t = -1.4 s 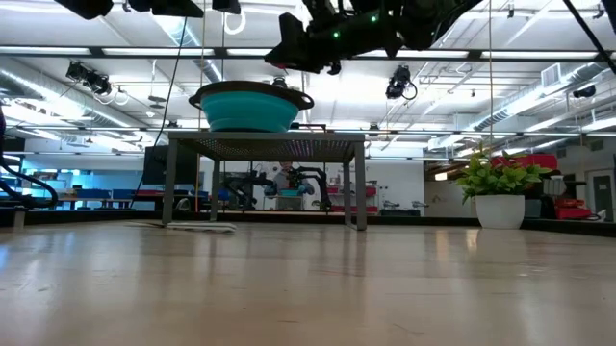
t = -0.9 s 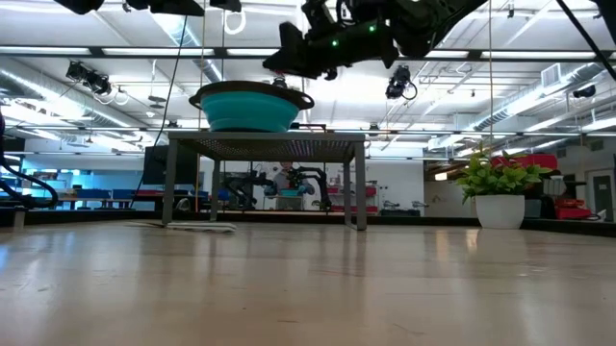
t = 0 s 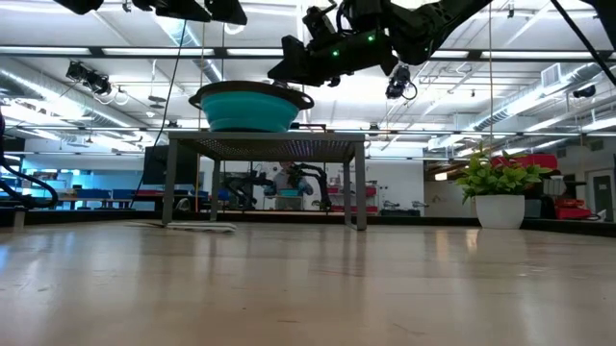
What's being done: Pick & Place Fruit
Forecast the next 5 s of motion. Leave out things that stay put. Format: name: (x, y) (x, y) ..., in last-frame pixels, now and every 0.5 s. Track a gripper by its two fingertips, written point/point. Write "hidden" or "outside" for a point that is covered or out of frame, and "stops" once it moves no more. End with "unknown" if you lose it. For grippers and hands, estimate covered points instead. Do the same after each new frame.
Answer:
robot's right gripper: (268, 75)/(278, 78) (272, 77)/(282, 80) (270, 75)/(280, 79) (270, 78)/(280, 81) (268, 76)/(278, 79) (267, 79)/(280, 83) (269, 69)/(284, 73) (311, 55)/(321, 62) (356, 68)/(362, 75) (370, 79)/(375, 85) (368, 75)/(373, 82)

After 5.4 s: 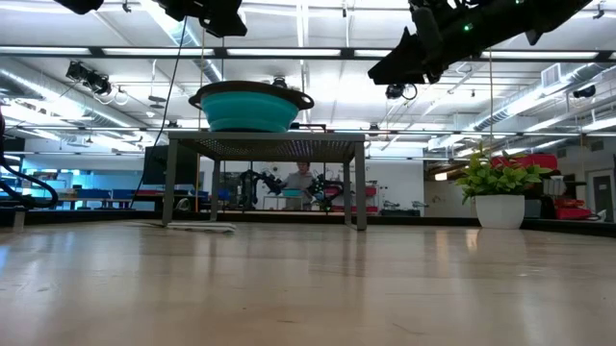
robot's left gripper: (214, 16)/(245, 32) (237, 15)/(262, 37) (261, 1)/(281, 22) outside/(283, 12) outside/(287, 5) outside outside outside (269, 5)/outside (261, 19)/outside (277, 17)/outside
robot's right gripper: (368, 75)/(373, 82) (367, 69)/(371, 81) (367, 69)/(370, 81) (355, 90)/(356, 98) stops

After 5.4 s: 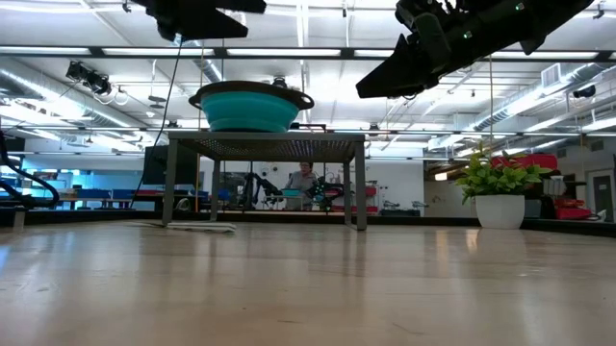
robot's left gripper: (246, 30)/(265, 8) (255, 28)/outside (228, 68)/(252, 43) (228, 69)/(252, 46) (201, 111)/(227, 96) (172, 142)/(199, 135) (162, 163)/(191, 159) (164, 162)/(193, 158) (163, 178)/(193, 174) stops

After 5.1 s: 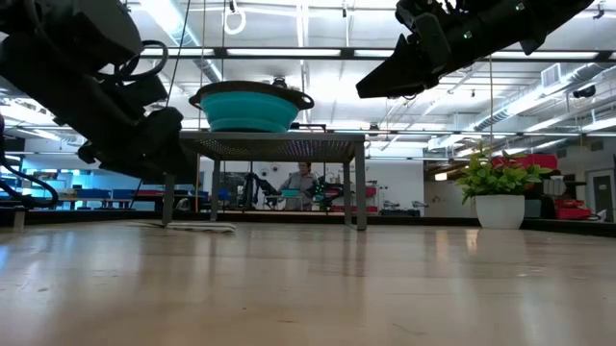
table knife: (181, 227) (181, 227) (181, 227) (178, 227) (171, 227) (166, 227) (154, 227) (163, 227) (188, 227) (199, 228) (205, 229)
robot's left gripper: (165, 178)/(195, 177) (167, 185)/(197, 181) (170, 198)/(200, 203) (169, 208)/(202, 217) (190, 224)/(223, 230) (177, 231)/(209, 238) (149, 203)/(179, 212) (156, 225)/(188, 229) (176, 228)/(207, 222) (208, 202)/(236, 188) (158, 210)/(187, 218)
robot's right gripper: (357, 88)/(358, 94) (357, 88)/(358, 94) (357, 89)/(359, 95) (352, 77)/(355, 85) stops

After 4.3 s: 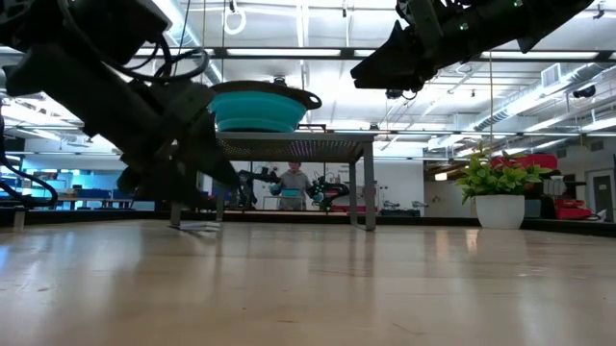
table knife: (196, 228) (203, 228) (209, 229) (216, 230) (216, 230) (238, 230) (264, 233) stops
robot's left gripper: (207, 207)/(237, 188) (176, 200)/(204, 207) (157, 224)/(187, 224) (177, 225)/(207, 218) (190, 200)/(217, 202) (180, 225)/(210, 229) (220, 226)/(250, 227) (232, 204)/(261, 200) (196, 151)/(224, 146) (173, 158)/(197, 150) (153, 148)/(166, 129)
robot's right gripper: (351, 75)/(354, 84) (351, 74)/(355, 85) (351, 74)/(355, 85) (351, 74)/(355, 85) (346, 58)/(350, 71) (345, 54)/(350, 68) (346, 44)/(347, 63) (356, 33)/(350, 57) (341, 79)/(343, 97) (271, 138)/(290, 149) (241, 190)/(269, 191)

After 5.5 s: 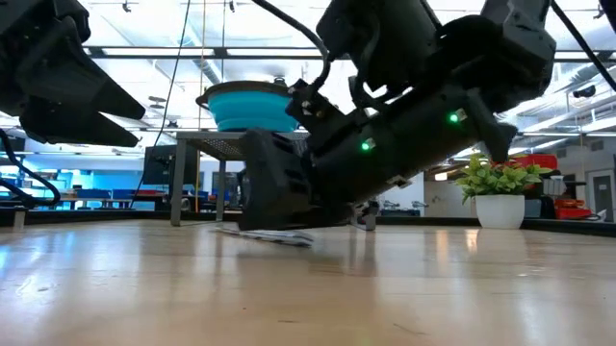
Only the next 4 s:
table knife: (265, 235) (260, 235) (253, 234) (256, 235) (272, 200) (304, 141) (372, 88) (385, 74) (368, 77)
robot's left gripper: (138, 140)/(144, 113) (137, 143)/(142, 116) (136, 144)/(140, 117) (136, 144)/(140, 118) (128, 146)/(126, 119) (120, 136)/(112, 103) (120, 137)/(112, 103) (135, 132)/(138, 103) (203, 110)/(210, 86)
robot's right gripper: (243, 228)/(267, 229) (250, 249)/(268, 247) (267, 264)/(279, 260) (270, 263)/(278, 260) (275, 233)/(280, 232) (325, 144)/(329, 144) (392, 40)/(396, 43) (409, 75)/(413, 77) (375, 65)/(380, 67)

